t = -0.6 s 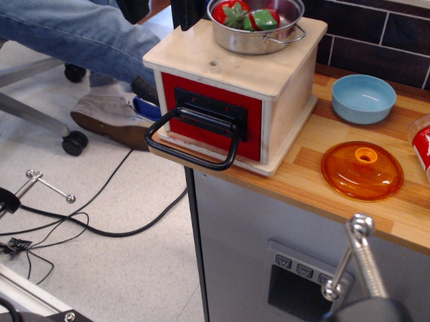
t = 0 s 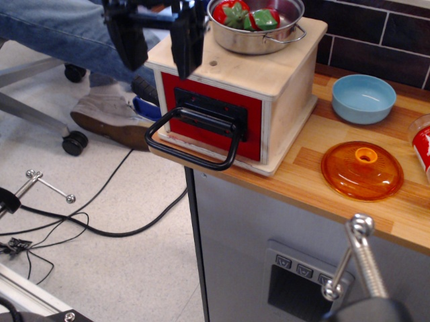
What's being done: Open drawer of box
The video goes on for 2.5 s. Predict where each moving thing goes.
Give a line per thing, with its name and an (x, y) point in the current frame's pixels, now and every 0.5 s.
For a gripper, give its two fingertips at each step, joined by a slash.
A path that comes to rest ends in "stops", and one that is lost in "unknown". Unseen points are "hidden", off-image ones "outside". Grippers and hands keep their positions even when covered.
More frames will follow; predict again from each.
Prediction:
red-fronted wooden drawer with black handle: (210, 117) (210, 117) (210, 117) (208, 120) (198, 134) (188, 148)
black robot gripper: (134, 69)/(185, 78) (137, 121)/(186, 136) (157, 130)/(203, 148) (162, 148)/(209, 165) (144, 175)/(191, 194) (124, 199)/(171, 219)

